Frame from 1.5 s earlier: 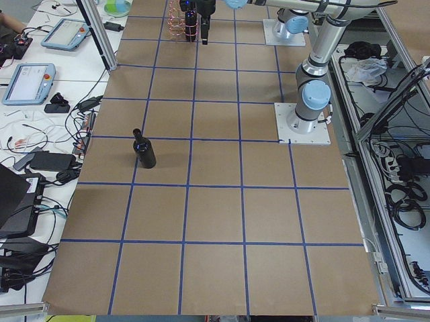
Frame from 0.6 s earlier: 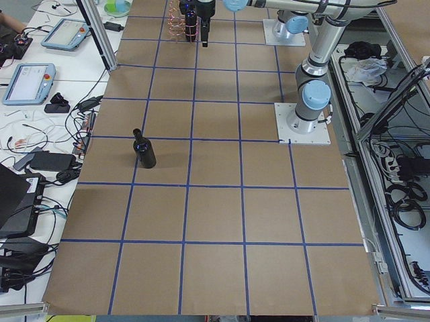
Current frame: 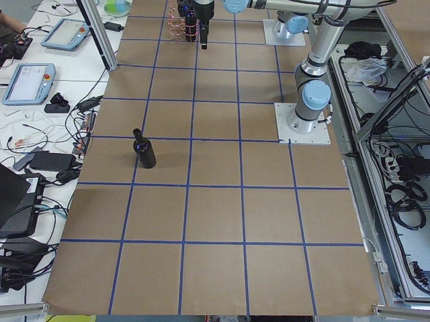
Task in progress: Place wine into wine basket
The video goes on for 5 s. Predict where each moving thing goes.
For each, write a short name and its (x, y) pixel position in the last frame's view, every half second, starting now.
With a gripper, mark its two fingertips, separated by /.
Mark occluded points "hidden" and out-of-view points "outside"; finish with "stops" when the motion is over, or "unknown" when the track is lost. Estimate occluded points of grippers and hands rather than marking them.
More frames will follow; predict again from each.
dark wine bottle: (144, 150) (144, 150) (144, 150) (144, 150) (144, 150) (144, 150) (144, 150) (144, 150) (144, 150) (145, 143) (148, 124)
robot's left gripper: (204, 49)/(205, 36) (198, 64)/(197, 50) (180, 85)/(180, 70) (162, 108)/(164, 91) (153, 127)/(156, 109) (145, 141)/(149, 123) (142, 147)/(145, 128) (141, 147)/(144, 130) (142, 142)/(143, 136) (141, 137)/(142, 130) (146, 117)/(146, 111)

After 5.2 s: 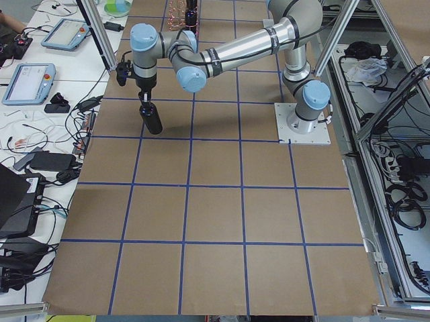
dark wine bottle: (150, 115) (162, 96) (173, 77) (182, 66) (186, 66) (191, 66) (194, 67) stops
robot's left gripper: (148, 107)/(148, 101) (161, 82)/(161, 77) (175, 59)/(175, 54) (182, 55)/(182, 51) (188, 55)/(188, 51) (192, 55)/(192, 51) (195, 56)/(195, 52) (195, 55)/(196, 51) (196, 56)/(196, 51) (198, 56)/(199, 46) (201, 35)/(201, 23)

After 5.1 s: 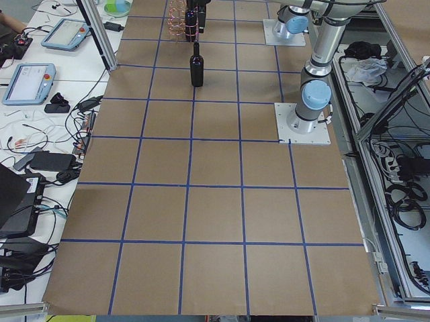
robot's left gripper: (201, 34)/(201, 21) (197, 46)/(195, 32) (198, 60)/(196, 45) (199, 68)/(198, 53) (201, 72)/(200, 56) stops
robot's right gripper: outside outside (189, 12)/(191, 2) (197, 39)/(199, 29) (197, 53)/(197, 42) (195, 57)/(196, 46) (195, 55)/(195, 49) (195, 54)/(195, 50) (194, 35)/(194, 31) (200, 3)/outside outside

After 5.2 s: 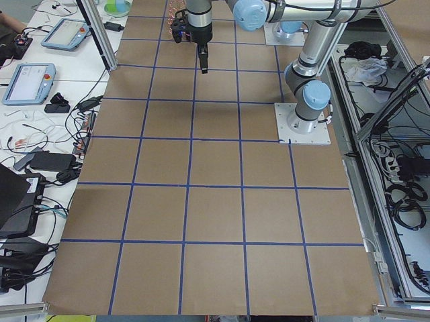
robot's left gripper: (205, 73)/(203, 58) (205, 73)/(203, 58) (205, 73)/(203, 58) (205, 73)/(204, 57) (204, 72)/(203, 57) (204, 70)/(204, 54) (204, 66)/(203, 51) (200, 52)/(199, 38) (201, 48)/(200, 34) stops

